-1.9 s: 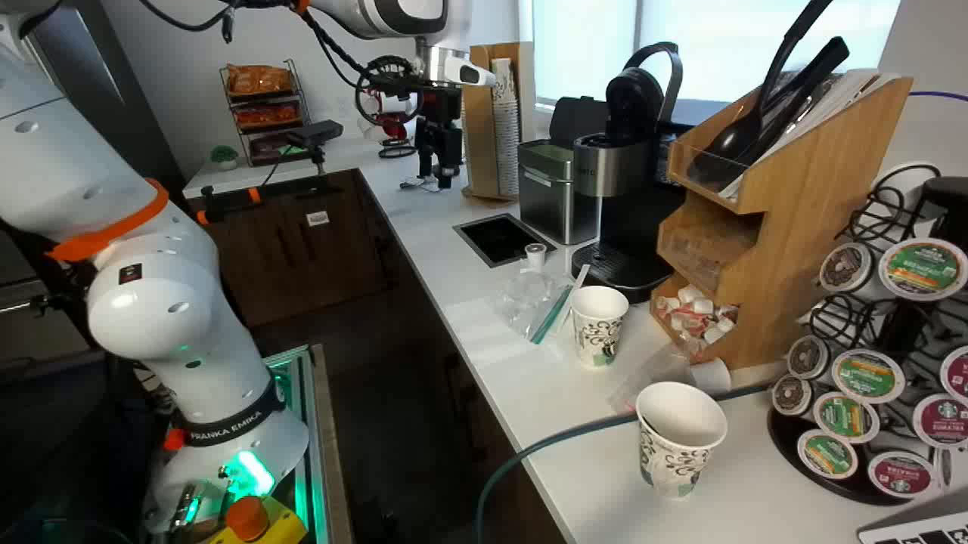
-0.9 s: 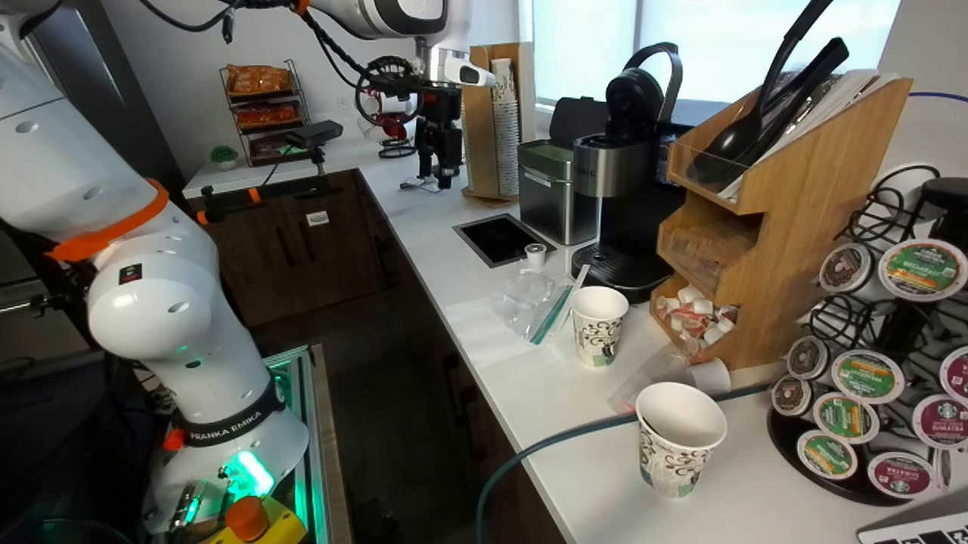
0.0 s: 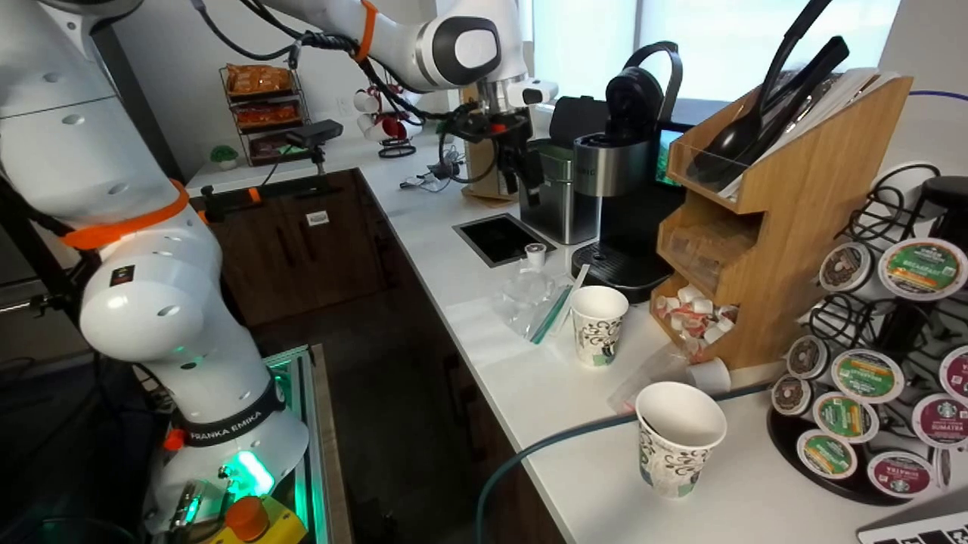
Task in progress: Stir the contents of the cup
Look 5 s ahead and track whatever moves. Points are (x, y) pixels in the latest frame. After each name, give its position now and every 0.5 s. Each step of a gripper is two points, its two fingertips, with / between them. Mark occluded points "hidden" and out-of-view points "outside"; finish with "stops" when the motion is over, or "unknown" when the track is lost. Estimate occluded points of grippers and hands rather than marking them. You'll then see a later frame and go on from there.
gripper: (534, 206)/(514, 196) (536, 202)/(515, 193) (565, 235)/(546, 235) (567, 249)/(548, 248) (579, 263)/(560, 263) (579, 263)/(561, 264) (581, 269)/(562, 273) (591, 267)/(572, 274) (592, 279)/(579, 284) (589, 281)/(587, 282) (588, 270)/(587, 270)

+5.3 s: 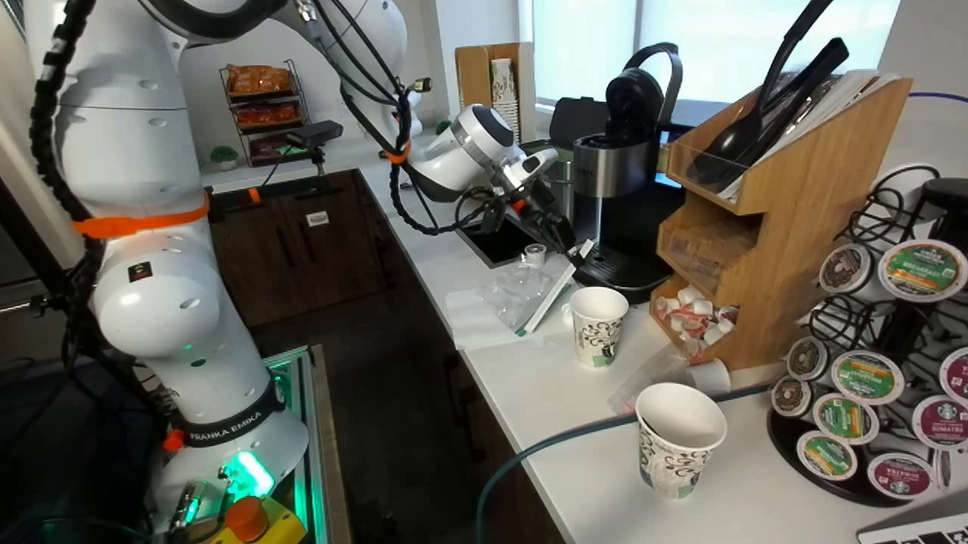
white stir stick: (557, 287) (556, 273) (555, 259) (557, 248) (561, 241) (569, 235) (589, 213) (594, 235) (598, 256) (599, 278) (587, 294)
gripper: (583, 265)/(582, 265) (580, 254)/(580, 254) (574, 234)/(574, 234) (577, 229)/(577, 228) (579, 218)/(579, 217) (577, 213)/(579, 212) (600, 183)/(601, 182) (616, 213)/(617, 212) (613, 244)/(614, 243) (611, 253)/(612, 253) (594, 271)/(596, 271)

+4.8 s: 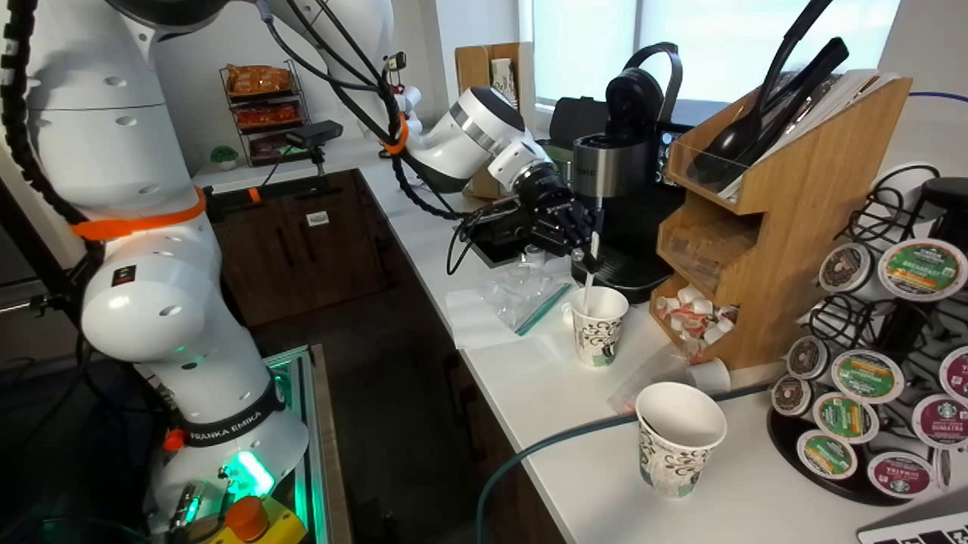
gripper: (600, 266)/(601, 266) (597, 268)/(598, 267) (617, 260)/(618, 260) (608, 267)/(609, 267) (605, 253)/(606, 252) (610, 267)/(611, 267) (603, 264)/(604, 264) (602, 255)/(603, 254) (621, 267)/(622, 267) (606, 269)/(607, 269) (598, 257)/(599, 257)

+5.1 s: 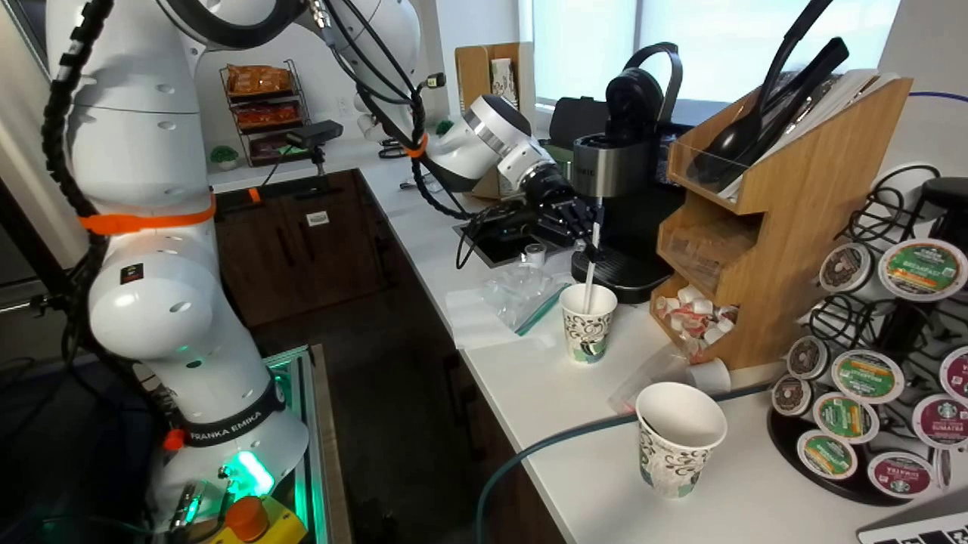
white stir stick: (588, 284) (592, 293) (585, 276) (582, 209) (572, 145) (556, 183) (549, 215) (547, 229) (542, 249) (537, 283) (538, 307)
gripper: (600, 256)/(601, 256) (604, 269)/(605, 268) (595, 255)/(596, 255) (585, 174)/(587, 174) (574, 98)/(575, 98) (567, 152)/(567, 152) (564, 186)/(564, 186) (565, 190)/(565, 190) (562, 216)/(562, 217) (553, 257)/(553, 257) (566, 264)/(560, 267)

